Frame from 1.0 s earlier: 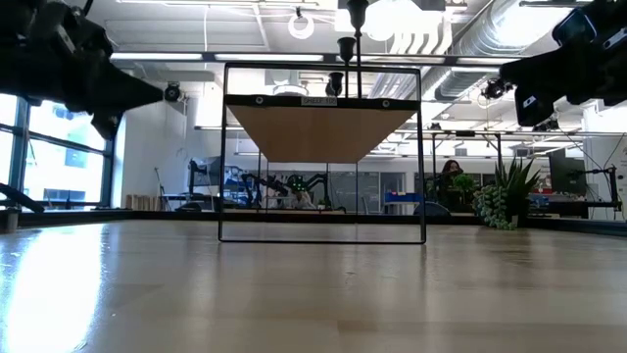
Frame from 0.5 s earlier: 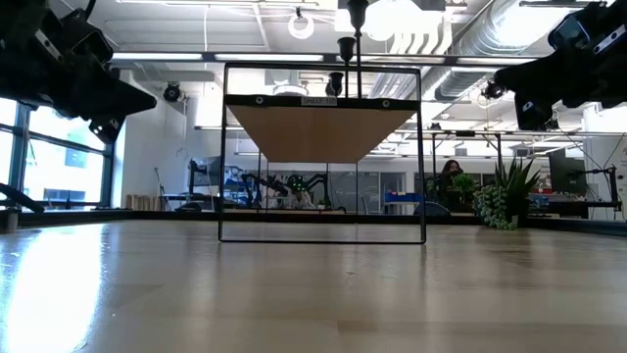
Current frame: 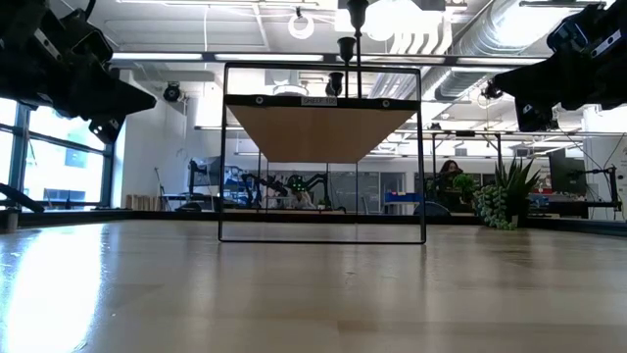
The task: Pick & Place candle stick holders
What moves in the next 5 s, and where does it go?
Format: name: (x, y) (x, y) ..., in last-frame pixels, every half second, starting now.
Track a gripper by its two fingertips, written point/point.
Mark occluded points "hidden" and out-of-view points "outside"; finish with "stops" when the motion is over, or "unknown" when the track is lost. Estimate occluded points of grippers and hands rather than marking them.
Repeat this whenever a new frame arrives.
robot's left gripper: (153, 107)/(153, 107) (152, 107)/(152, 107) (151, 75)/(151, 75) stops

